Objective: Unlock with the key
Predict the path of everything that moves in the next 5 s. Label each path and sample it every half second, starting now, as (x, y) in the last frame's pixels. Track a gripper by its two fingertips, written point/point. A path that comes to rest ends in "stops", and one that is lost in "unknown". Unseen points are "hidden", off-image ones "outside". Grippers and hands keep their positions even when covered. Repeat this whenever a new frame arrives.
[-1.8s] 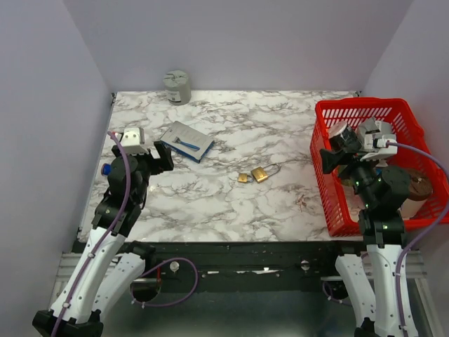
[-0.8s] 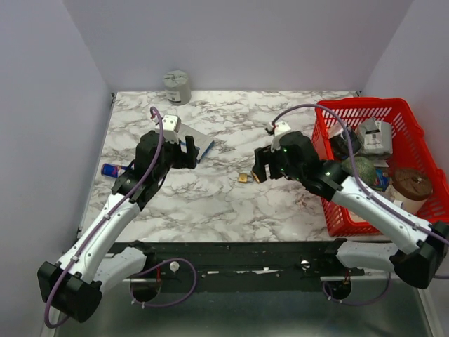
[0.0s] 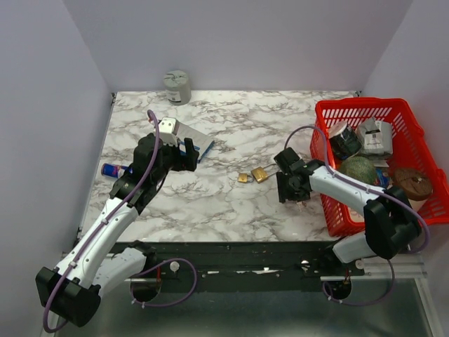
small keys on a ring: (301, 202) (301, 202) (290, 200) (271, 192) (251, 185) (246, 187) (244, 187) (245, 190) (245, 201) (243, 208) (242, 211)
robot's left gripper: (176, 148)/(198, 152) (176, 149)/(198, 153) (176, 149)/(198, 153) (199, 154)/(216, 164) (237, 182)/(241, 201) (241, 187)/(245, 205) (245, 190)/(248, 202) (246, 195)/(246, 195) (244, 204)/(244, 204) (243, 214)/(243, 214) (242, 215)/(242, 215)
robot's right gripper: (284, 201)/(298, 200) (293, 201)/(301, 201) (294, 201)/(294, 201) (270, 187)/(270, 187) (250, 181)/(250, 181) (246, 181)/(246, 181) (243, 182)/(243, 182) (243, 182)/(243, 182) (247, 187)/(250, 184) (242, 204)/(245, 196) (239, 207)/(241, 203)

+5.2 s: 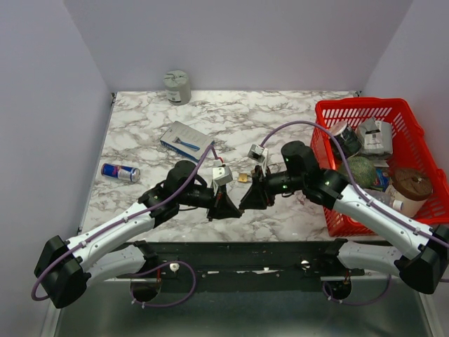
small keys on a ring: (241, 211) (243, 213) (242, 213) (241, 213) (241, 213) (238, 209) (233, 202) (232, 199) (233, 197) (235, 208) (231, 220)
robot's left gripper: (241, 215)/(241, 215) (241, 215)/(241, 215) (240, 214)/(240, 214) (240, 215)/(240, 215) (240, 216)/(240, 216) (237, 207)/(240, 219) (229, 197)/(235, 207) (231, 198)/(235, 204) (232, 200)/(232, 200) (231, 208)/(231, 208) (226, 225)/(226, 225)
robot's right gripper: (240, 207)/(241, 203) (239, 207)/(239, 207) (238, 205)/(238, 205) (240, 209)/(244, 201) (239, 209)/(240, 208) (238, 207)/(238, 207) (238, 194)/(238, 194) (237, 192)/(237, 192) (235, 193)/(235, 193) (238, 195)/(243, 185) (235, 217)/(236, 211)

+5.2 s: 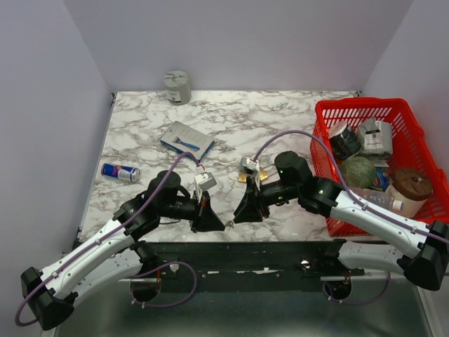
small keys on a ring: (229, 225) (229, 226) (229, 227) (227, 212) (225, 194) (224, 193) (223, 193) (225, 195) (231, 203) stops
robot's left gripper: (225, 228)/(225, 228) (226, 230)/(226, 230) (226, 230)/(226, 230) (217, 199)/(224, 215) (221, 186)/(226, 195) (216, 180)/(219, 184) (217, 180)/(217, 180) (220, 183)/(220, 183) (234, 193)/(234, 193) stops
robot's right gripper: (234, 221)/(234, 216) (231, 225)/(231, 221) (230, 224)/(230, 224) (230, 218)/(230, 218) (228, 189)/(228, 189) (226, 187)/(226, 187) (225, 187)/(225, 187) (225, 192)/(226, 191) (231, 206)/(235, 196) (231, 207)/(237, 197) (235, 201)/(237, 198)

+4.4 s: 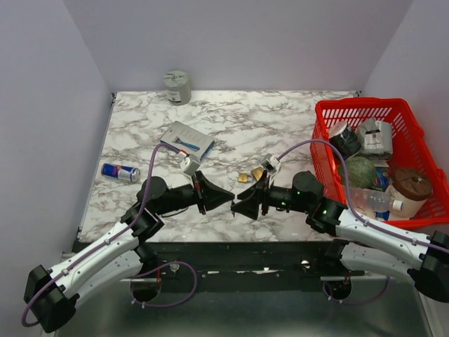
small keys on a ring: (233, 207) (233, 206) (233, 205) hidden (260, 187) (280, 190) (281, 192) (281, 191) (279, 190) (275, 190) (261, 188)
large brass padlock: (265, 173) (265, 173) (265, 173) (265, 173) (265, 173) (265, 173) (265, 173) (265, 173) (265, 173) hidden (249, 164)
robot's left gripper: (235, 195)/(235, 195) (234, 194)/(234, 194) (235, 196)/(235, 196) (233, 195)/(237, 210) (226, 176)/(240, 187) (244, 165)/(257, 176) (253, 159)/(264, 173) (258, 164)/(267, 178) (259, 168)/(265, 178) (255, 173)/(263, 180) (241, 164)/(252, 169)
robot's right gripper: (231, 207)/(237, 197) (234, 202)/(237, 198) (233, 205)/(233, 205) (233, 207)/(233, 207) (264, 186)/(264, 186) (278, 190)/(278, 190) (279, 192)/(279, 192) (278, 192)/(278, 192) (278, 191)/(278, 191) (275, 191)/(275, 191) (261, 194)/(261, 194)

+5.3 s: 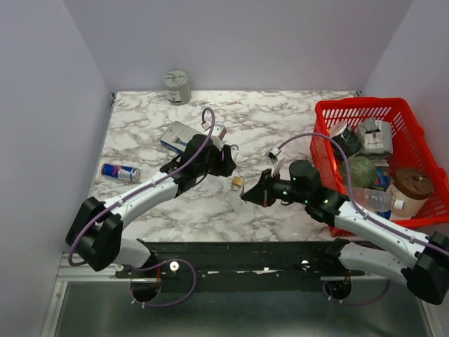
small keys on a ring: (242, 193) (229, 189) (224, 187) (224, 182) (223, 180) (223, 180) (223, 179) (224, 178) stops
large brass padlock: (231, 157) (227, 152) (227, 152) (227, 151) (227, 151) (227, 150) stops
robot's left gripper: (223, 162)/(235, 165) (220, 155)/(233, 158) (220, 156)/(232, 158) (220, 155)/(232, 158) (220, 155)/(232, 157) (220, 154)/(232, 156) stops
robot's right gripper: (242, 196)/(242, 196) (228, 192)/(228, 192) (224, 188)/(224, 188) (222, 183)/(222, 183) (223, 180)/(223, 180) (222, 179)/(222, 179) (222, 179)/(222, 179) (224, 178)/(224, 178) (224, 177)/(224, 177) (224, 175)/(224, 175) (225, 172)/(225, 172)

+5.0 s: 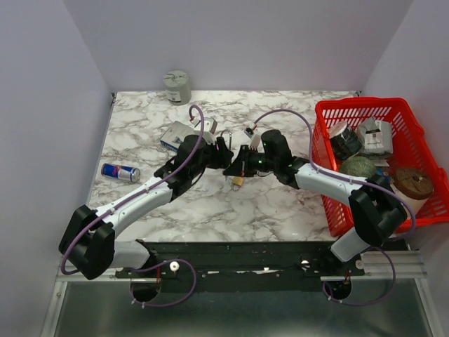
large brass padlock: (225, 147) (227, 147) (228, 147) (232, 147) (234, 147) (236, 147) (238, 146) (240, 146) (242, 147) (244, 147) (246, 148)
robot's left gripper: (220, 151)/(233, 153) (221, 151)/(234, 153) (223, 152)/(236, 154) (227, 151)/(239, 154) (230, 151)/(242, 154) (232, 151)/(243, 153) (234, 150)/(246, 153) (237, 150)/(249, 153) (239, 150)/(251, 153) (240, 150)/(252, 153) (242, 151)/(254, 155)
robot's right gripper: (225, 172)/(225, 172) (226, 171)/(226, 171) (228, 171)/(228, 171) (232, 171)/(232, 171) (234, 170)/(234, 170) (236, 169)/(236, 169) (238, 168)/(238, 168) (242, 167)/(242, 167) (244, 166)/(244, 166) stops

